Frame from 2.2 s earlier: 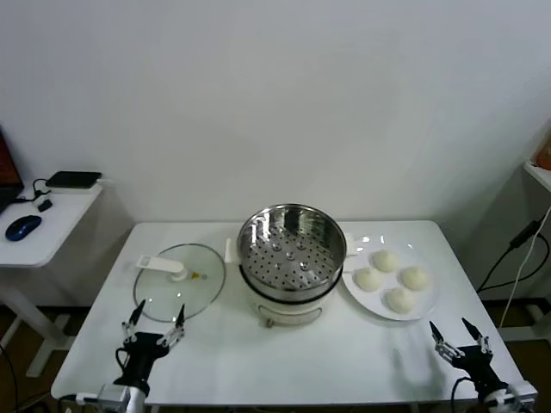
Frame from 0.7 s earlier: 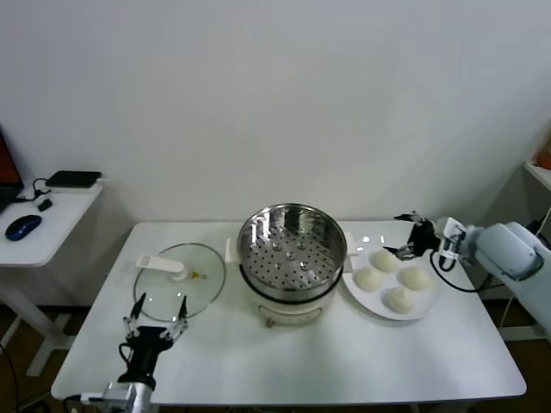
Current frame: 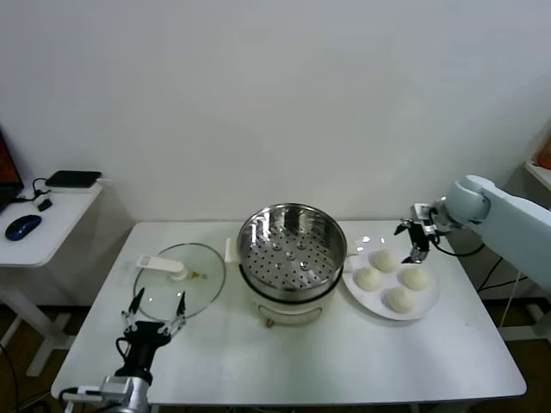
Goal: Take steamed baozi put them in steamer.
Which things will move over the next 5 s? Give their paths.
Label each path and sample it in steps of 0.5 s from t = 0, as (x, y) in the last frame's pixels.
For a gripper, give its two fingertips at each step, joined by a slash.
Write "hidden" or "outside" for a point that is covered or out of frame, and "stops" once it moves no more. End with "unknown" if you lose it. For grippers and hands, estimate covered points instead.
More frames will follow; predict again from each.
white baozi: (385, 261) (385, 261) (385, 261) (385, 261) (384, 259) (384, 258) (382, 245) (368, 211) (337, 182) (300, 193) (287, 217)
robot's left gripper: (143, 286)/(183, 290) (140, 284)/(179, 288) (137, 287)/(177, 290) (137, 289)/(176, 292) (137, 290)/(176, 293) (136, 291)/(175, 293) (134, 292)/(174, 295) (134, 294)/(173, 298) (136, 291)/(176, 294) (131, 288)/(171, 291) (129, 288)/(170, 291)
robot's right gripper: (398, 232)/(404, 260) (395, 231)/(403, 257) (389, 241)/(397, 266) (385, 244)/(393, 270) (384, 247)/(390, 270) (385, 248)/(390, 268) (380, 236)/(388, 256) (364, 197)/(378, 216) (323, 165)/(344, 182) (280, 189)/(304, 201) (277, 216)/(301, 226)

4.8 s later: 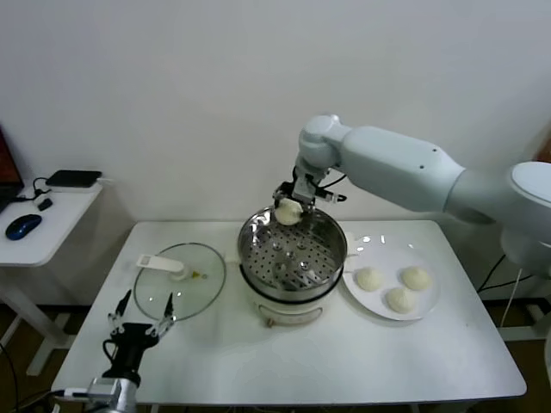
white baozi: (288, 213) (285, 225) (286, 230) stops
robot's left gripper: (129, 288)/(170, 290) (129, 289)/(169, 291) (129, 289)/(169, 292) (128, 290)/(168, 292) (126, 289)/(166, 291) (126, 283)/(168, 285) (131, 274)/(172, 277) (129, 273)/(171, 277) (127, 275)/(169, 279) stops
robot's right gripper: (279, 208)/(303, 219) (274, 223)/(298, 231) (276, 225)/(300, 232) (277, 225)/(304, 232) (280, 222)/(309, 230) (316, 192)/(343, 211) (378, 199)/(395, 227) (386, 237)/(396, 265) (377, 256)/(384, 283) (368, 262)/(374, 288) (366, 265)/(372, 290)

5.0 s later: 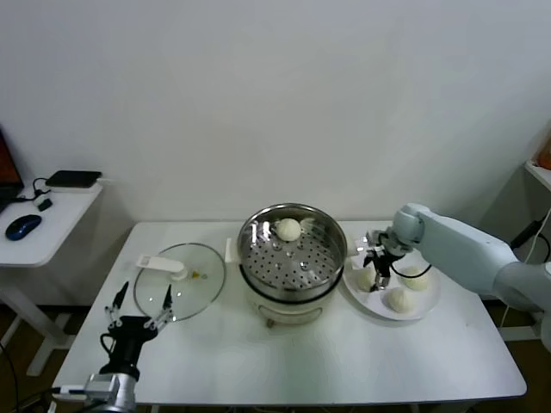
white baozi: (368, 279) (369, 276) (363, 248) (344, 203) (293, 204) (268, 233) (262, 250) (264, 256) stops
robot's right gripper: (366, 265)/(372, 290) (369, 265)/(373, 286) (371, 237)/(375, 257) (347, 187)/(351, 208) (288, 190)/(291, 212) (266, 225)/(270, 246) (262, 239)/(266, 260) (263, 239)/(268, 266) (274, 225)/(281, 253) (333, 206)/(345, 235) (395, 226)/(409, 256)

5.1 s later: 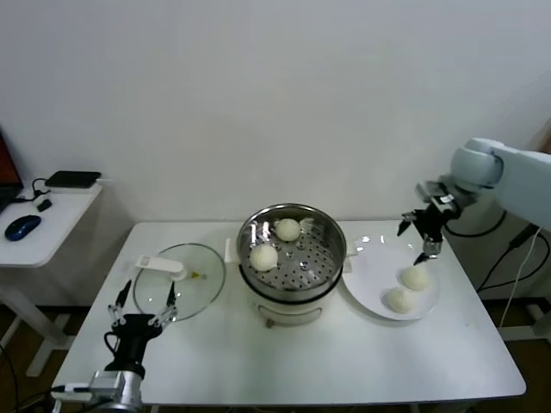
white baozi: (400, 300) (400, 300) (400, 300) (400, 300) (398, 299) (398, 290) (389, 253) (350, 219) (314, 228) (295, 254) (295, 271)
robot's right gripper: (401, 234)/(415, 264) (405, 269)/(420, 298) (400, 283)/(414, 311) (395, 284)/(408, 312) (395, 288)/(405, 309) (395, 284)/(404, 302) (384, 247)/(400, 264) (341, 207)/(363, 219) (299, 221)/(323, 228) (283, 254)/(307, 258) (283, 269)/(307, 271)

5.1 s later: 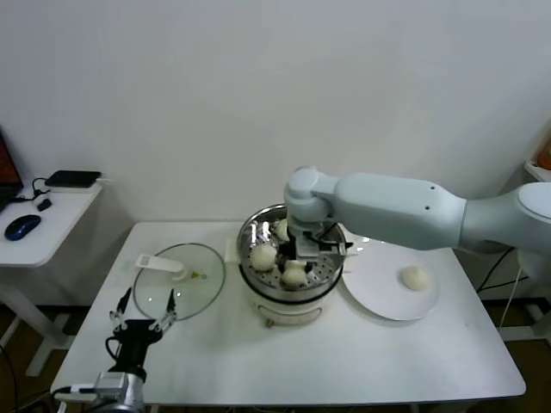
robot's left gripper: (129, 285)/(170, 286) (130, 285)/(171, 286) (131, 284)/(172, 285) (136, 281)/(177, 283) (143, 274)/(184, 276) (149, 272)/(190, 275) (149, 275)/(190, 278) (150, 274)/(191, 277) (151, 275)/(191, 279) stops
robot's right gripper: (283, 270)/(307, 272) (282, 276)/(309, 277) (280, 269)/(314, 271) (296, 236)/(329, 248) (347, 204)/(367, 233) (413, 219)/(424, 249) (431, 247)/(441, 275) (424, 260)/(433, 288) (417, 262)/(425, 289) (415, 263)/(423, 290) (415, 267)/(421, 288)

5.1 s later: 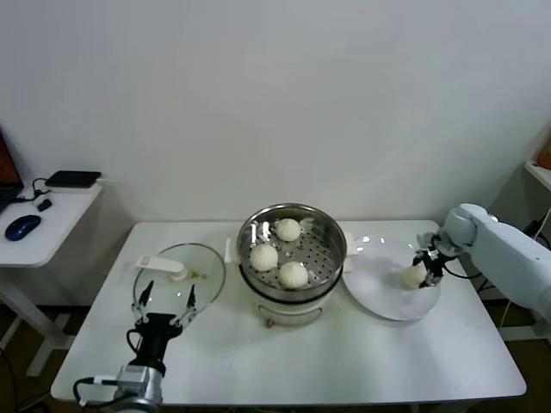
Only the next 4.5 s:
white baozi: (414, 276) (405, 252) (376, 219) (349, 206) (337, 221) (325, 236) (318, 246) (317, 248) stops
robot's right gripper: (415, 266)/(421, 287) (410, 246)/(415, 268) (383, 209)/(387, 231) (343, 187)/(347, 210) (320, 206)/(325, 228) (317, 227)/(323, 248) (319, 235)/(325, 256) (317, 232)/(325, 258) (312, 222)/(320, 249) (322, 202)/(329, 231)

